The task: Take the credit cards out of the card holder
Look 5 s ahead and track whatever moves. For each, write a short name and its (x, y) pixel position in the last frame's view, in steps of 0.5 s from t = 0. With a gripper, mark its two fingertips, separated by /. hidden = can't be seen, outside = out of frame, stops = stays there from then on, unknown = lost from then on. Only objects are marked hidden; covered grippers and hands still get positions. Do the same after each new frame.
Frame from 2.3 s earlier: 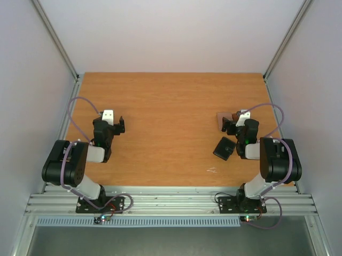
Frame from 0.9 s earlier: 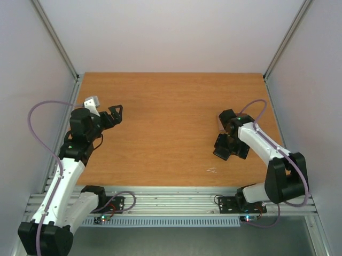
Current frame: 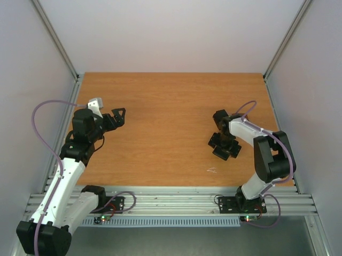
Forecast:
black card holder: (224, 148) (221, 145) (200, 130) (156, 104) (150, 104) (152, 114) (155, 123) (155, 126) (151, 121) (144, 112) (141, 109)
robot's left gripper: (107, 115)/(124, 110) (109, 115)/(126, 111) (125, 109)/(138, 108) (138, 103)/(146, 106) (143, 104)/(144, 105) (144, 109)/(144, 110) (147, 119)/(147, 121) (147, 120)/(148, 123) (147, 118)/(148, 124) (142, 113)/(143, 114) (140, 112)/(141, 112)
robot's right gripper: (214, 150)/(232, 153) (216, 149)/(227, 151) (187, 124)/(197, 121) (153, 117)/(161, 107) (148, 119)/(155, 107) (158, 124)/(166, 104) (164, 123)/(165, 104) (157, 119)/(157, 119) (154, 112)/(154, 111) (162, 103)/(167, 95) (147, 113)/(150, 108)

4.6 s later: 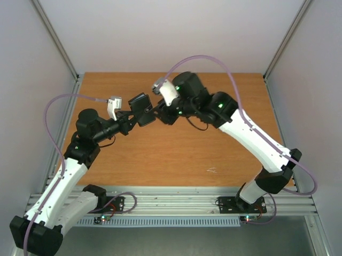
robot's right gripper: (153, 112)/(158, 102) (145, 112)/(148, 106) (146, 108)/(148, 105) (148, 105)/(148, 105) (158, 101)/(158, 101) (146, 108)/(149, 103) (144, 110)/(147, 104) (143, 111)/(147, 104) (144, 113)/(147, 107) (145, 112)/(145, 112) (157, 108)/(157, 108)

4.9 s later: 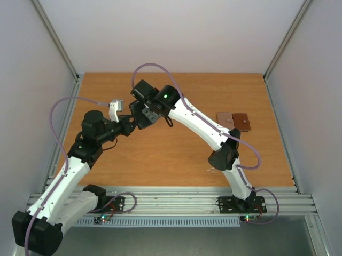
black card holder: (142, 114) (147, 114) (151, 115) (151, 116) (151, 116) (151, 116) (151, 117) (150, 118) (149, 119) (148, 119) (146, 116)
robot's left gripper: (139, 116)/(140, 116) (144, 114)/(145, 116) (148, 118)/(149, 120) (149, 118)/(149, 120) (149, 118)/(149, 120) (149, 118)/(149, 120) (148, 119)/(149, 121) (148, 120)/(148, 122) (147, 121)/(148, 123) (147, 121)/(147, 123) (143, 107)/(149, 119)
robot's right gripper: (157, 109)/(157, 109) (174, 103)/(180, 93) (166, 107)/(166, 99) (161, 113)/(160, 108) (168, 113)/(167, 107) (163, 116)/(162, 109) (164, 114)/(163, 106) (160, 118)/(159, 112) (160, 120)/(158, 113) (159, 120)/(158, 117) (155, 116)/(155, 116)

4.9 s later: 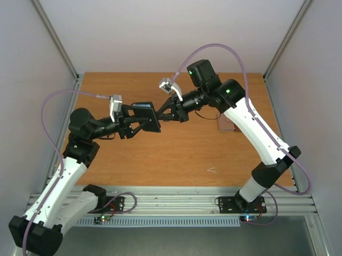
black card holder: (146, 117) (147, 105) (149, 101) (152, 108) (156, 112) (155, 115) (149, 115) (145, 114) (143, 112) (142, 110) (148, 103)
robot's left gripper: (145, 110)/(148, 120) (133, 105)/(146, 110) (129, 108)/(143, 113) (136, 107)/(144, 120) (141, 111)/(145, 125) (144, 113)/(147, 129) (146, 117)/(146, 117) (144, 115)/(144, 115) (142, 113)/(142, 113) (142, 112)/(142, 112) (138, 105)/(144, 110)
robot's right gripper: (155, 117)/(155, 117) (159, 102)/(159, 102) (161, 99)/(161, 99) (165, 111)/(165, 111) (168, 114)/(168, 114) (164, 115)/(164, 115) (162, 117)/(162, 116) (147, 117)/(151, 101) (147, 130)/(151, 109) (145, 127)/(148, 113) (149, 113)/(149, 113)

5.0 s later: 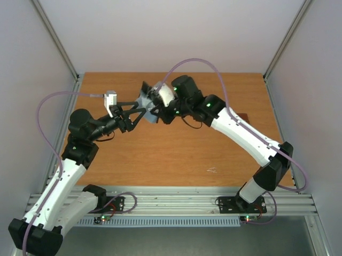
black card holder: (149, 102) (159, 75) (147, 87) (144, 97) (146, 115) (149, 117) (153, 113) (155, 103) (158, 105) stops
robot's left gripper: (137, 103)/(144, 109) (132, 97)/(140, 106) (137, 99)/(140, 105) (136, 108)/(138, 109) (137, 123)/(139, 125) (142, 127)/(143, 130) (142, 123)/(145, 130) (142, 118)/(144, 124) (134, 112)/(140, 120) (138, 109)/(141, 115) (146, 111)/(148, 117)
robot's right gripper: (152, 111)/(152, 111) (161, 87)/(161, 87) (149, 100)/(149, 100) (168, 102)/(174, 82) (151, 117)/(157, 96) (161, 115)/(167, 95) (160, 113)/(160, 113) (163, 103)/(163, 103) (167, 104)/(167, 104) (169, 107)/(169, 107) (166, 105)/(166, 105)

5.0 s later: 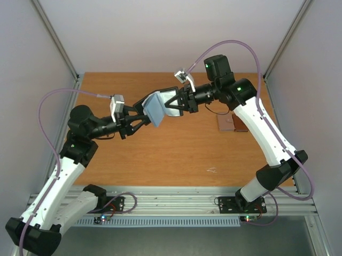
black card holder: (158, 107) (150, 108) (139, 110) (142, 120) (144, 115) (146, 114) (149, 115) (151, 114) (153, 114) (155, 115) (175, 98)
robot's left gripper: (146, 111)/(148, 117) (145, 110)/(145, 110) (128, 110)/(128, 110) (135, 118)/(135, 119) (139, 116)/(139, 116) (145, 120)/(145, 120) (146, 121)/(146, 121) (147, 120)/(147, 120) (147, 119)/(147, 120) (144, 110)/(147, 117) (131, 102)/(135, 104)
robot's right gripper: (165, 105)/(165, 105) (157, 109)/(157, 105) (153, 121)/(160, 105) (160, 117)/(166, 100) (159, 124)/(163, 107) (165, 113)/(169, 98) (167, 118)/(166, 101) (171, 113)/(169, 94) (167, 111)/(165, 98) (166, 112)/(166, 111) (177, 98)/(178, 98)

